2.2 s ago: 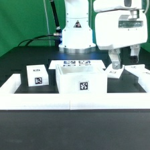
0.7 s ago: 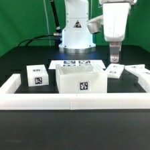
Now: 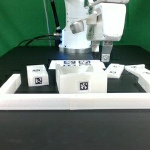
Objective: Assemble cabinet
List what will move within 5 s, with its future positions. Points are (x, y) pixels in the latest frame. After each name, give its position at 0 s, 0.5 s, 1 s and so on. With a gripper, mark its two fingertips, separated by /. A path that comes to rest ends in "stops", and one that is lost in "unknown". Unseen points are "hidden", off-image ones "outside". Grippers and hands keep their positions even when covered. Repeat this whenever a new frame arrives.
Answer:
white cabinet body: (81, 80) (81, 80) (81, 80) (81, 80) (81, 80) (81, 80) (80, 80) (90, 80) (106, 81) (122, 84) (124, 85)
gripper: (104, 61)/(95, 59) (90, 58)/(84, 55) (86, 60)/(81, 56) (86, 67)/(82, 61) (86, 73)/(81, 66) (84, 71)/(82, 69) (83, 70)/(83, 70) (91, 70)/(91, 70) (110, 73)/(110, 72) (124, 75)/(124, 75) (127, 75)/(127, 75)

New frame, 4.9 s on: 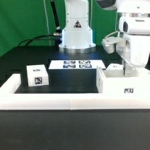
white cabinet door: (141, 71) (141, 71) (141, 71) (141, 71) (141, 71) (141, 71) (141, 71) (141, 71) (141, 71) (141, 70) (139, 64)
gripper: (127, 75)/(127, 75) (129, 78)/(124, 72) (134, 69)/(127, 63) (141, 50)/(132, 47) outside/(138, 53) (147, 61)/(134, 57) (147, 66)/(134, 61) (145, 71)/(133, 65) (142, 71)/(135, 66) (139, 69)/(138, 68) (138, 65)/(137, 65)

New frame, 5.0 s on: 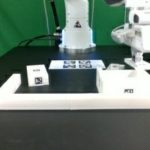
white cabinet door: (139, 64) (125, 59) (124, 61) (124, 63) (123, 63) (125, 63) (127, 65) (128, 66) (130, 68) (132, 70) (134, 72)
gripper: (138, 65)/(137, 65) (123, 57)/(123, 56) (122, 59)/(121, 58) (122, 60)/(122, 60) (122, 60)/(122, 60) (123, 60)/(122, 60) (125, 62)/(125, 62) (126, 63)/(126, 62) (129, 67)/(128, 66) (129, 67)/(128, 67) (133, 71)/(132, 70)

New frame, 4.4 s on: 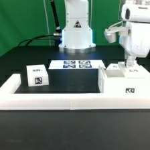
white cabinet door: (132, 70) (133, 72) (135, 74) (135, 75) (135, 73) stops
gripper: (129, 67)/(128, 66) (132, 70)/(131, 69) (134, 72)/(133, 72) (134, 74)/(131, 70) (122, 59)/(120, 52) (116, 56)/(117, 50) (110, 55)/(114, 51) (111, 61)/(117, 56) (115, 67)/(119, 61) (114, 71)/(117, 65) (115, 69)/(116, 68)

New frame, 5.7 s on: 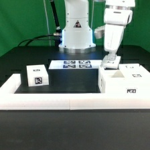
white cabinet door: (111, 62) (108, 62) (109, 62) (109, 63) (109, 63) (109, 63) (108, 63) (109, 64) (110, 64) (110, 65) (111, 67)
gripper: (112, 59)/(113, 59) (109, 60)/(109, 59) (109, 59)/(109, 58) (110, 60)/(109, 60) (110, 60)/(110, 60) (110, 60)/(110, 60) (109, 60)/(109, 59) (108, 61)/(107, 61) (110, 61)/(110, 61) (110, 62)/(110, 62) (111, 65)/(111, 64)

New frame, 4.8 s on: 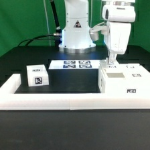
white cabinet door: (111, 66) (111, 68) (112, 69) (114, 71) (115, 73) (116, 75) stops
gripper: (111, 64)/(111, 63) (111, 65)/(110, 64) (113, 66)/(112, 65) (114, 69)/(114, 68) (116, 73)/(116, 72) (117, 74)/(115, 71) (117, 74)/(110, 65) (99, 54)/(96, 50) (100, 50)/(104, 48) (94, 52)/(107, 50) (95, 57)/(117, 55)

